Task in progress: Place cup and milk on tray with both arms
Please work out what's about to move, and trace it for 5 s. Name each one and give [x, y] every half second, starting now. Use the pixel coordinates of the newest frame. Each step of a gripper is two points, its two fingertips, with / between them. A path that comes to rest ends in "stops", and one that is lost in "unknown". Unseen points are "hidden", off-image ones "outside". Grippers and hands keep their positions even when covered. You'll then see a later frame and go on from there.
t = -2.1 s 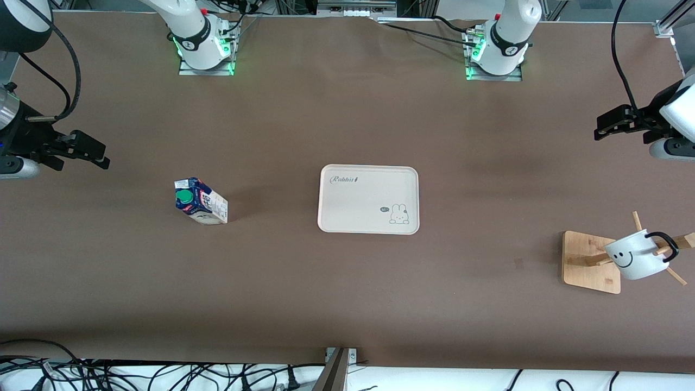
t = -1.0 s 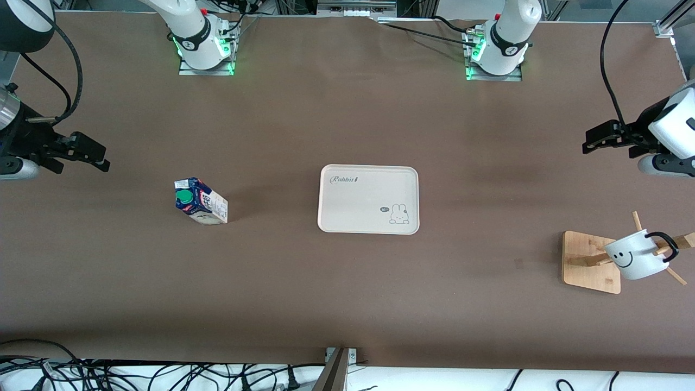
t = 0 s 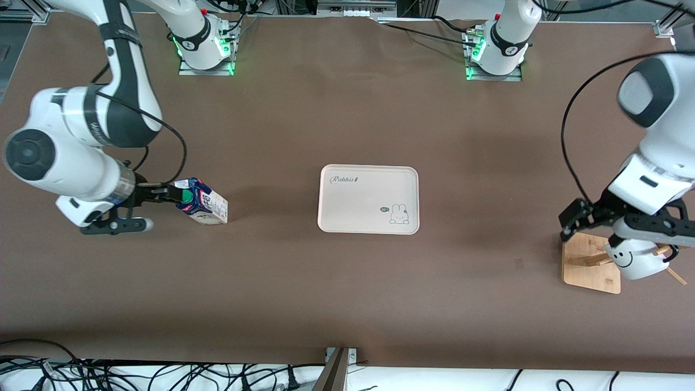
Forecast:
blue and white milk carton: [202, 201] [204, 200] [243, 192] [281, 183] [326, 179] [337, 179] stops
robot's left gripper: [564, 239]/[608, 245] [535, 263]/[575, 268] [541, 243]/[582, 248] [583, 214]/[624, 215] [599, 212]/[639, 211] [587, 211]/[626, 210] [580, 212]/[618, 210] [574, 216]/[611, 214] [577, 227]/[614, 225] [586, 244]/[624, 240] [604, 253]/[644, 249]
robot's right gripper: [143, 201]/[179, 199] [166, 199]/[200, 199] [181, 198]/[198, 198] [249, 178]/[265, 178] [321, 167]/[336, 167] [331, 169]/[346, 170] [321, 172]/[353, 172] [259, 175]/[297, 178] [139, 158]/[180, 157] [110, 135]/[152, 135] [97, 137]/[139, 135]

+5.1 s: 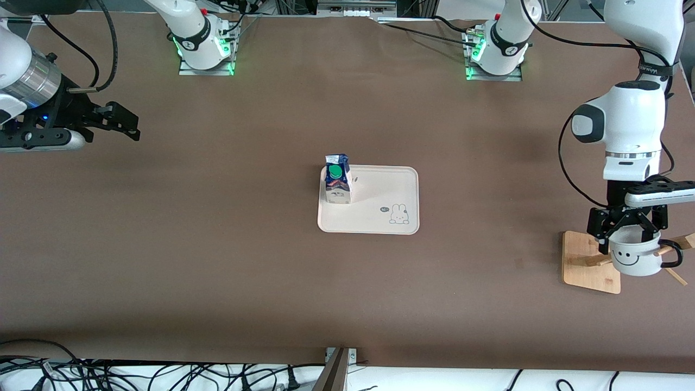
white smiley mug: [640, 253] [640, 254] [645, 258] [652, 265] [645, 267] [628, 270] [586, 260] [540, 236] [497, 213] [470, 204] [482, 203]
robot's left gripper: [605, 254]/[645, 249] [606, 254]/[645, 250] [612, 258]/[639, 255] [618, 258]/[622, 257] [615, 258]/[618, 257] [601, 255]/[604, 255] [567, 245]/[570, 245] [514, 219]/[517, 219] [489, 188]/[492, 189] [462, 187]/[464, 187] [471, 185]/[473, 186]
robot's right gripper: [97, 137]/[139, 136] [89, 138]/[132, 138] [92, 148]/[134, 147] [96, 147]/[137, 146] [96, 147]/[138, 146] [90, 159]/[132, 159] stops

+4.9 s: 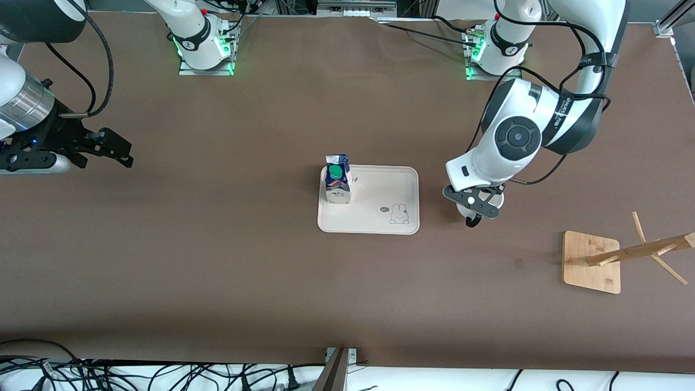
white smiley mug: [478, 204] [492, 200] [489, 197] hidden hidden hidden hidden hidden hidden hidden [403, 195]
robot's left gripper: [468, 185]/[471, 186] [492, 187]/[495, 188] [460, 172]/[462, 172] [420, 167]/[422, 167] [395, 174]/[398, 174] [398, 184]/[401, 185] [401, 187]/[403, 188] [397, 185]/[399, 186] [388, 189]/[391, 189] [375, 182]/[391, 187] [393, 176]/[425, 183]

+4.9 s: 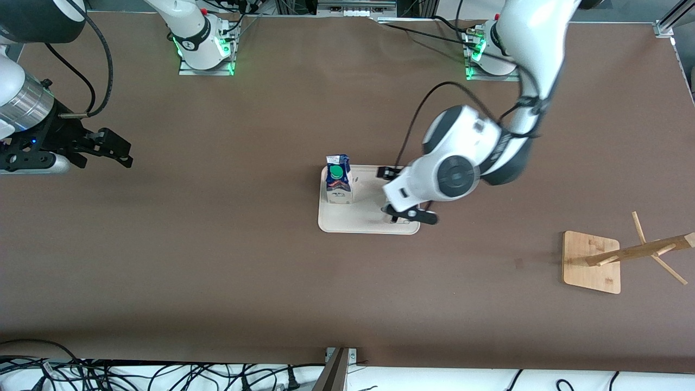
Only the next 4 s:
robot's left gripper: [386, 175]/[417, 183] [500, 181]/[538, 184] [583, 171]/[625, 169] [591, 172]/[632, 169] [595, 167]/[637, 164] [603, 166]/[645, 162] [607, 153]/[649, 149] stops

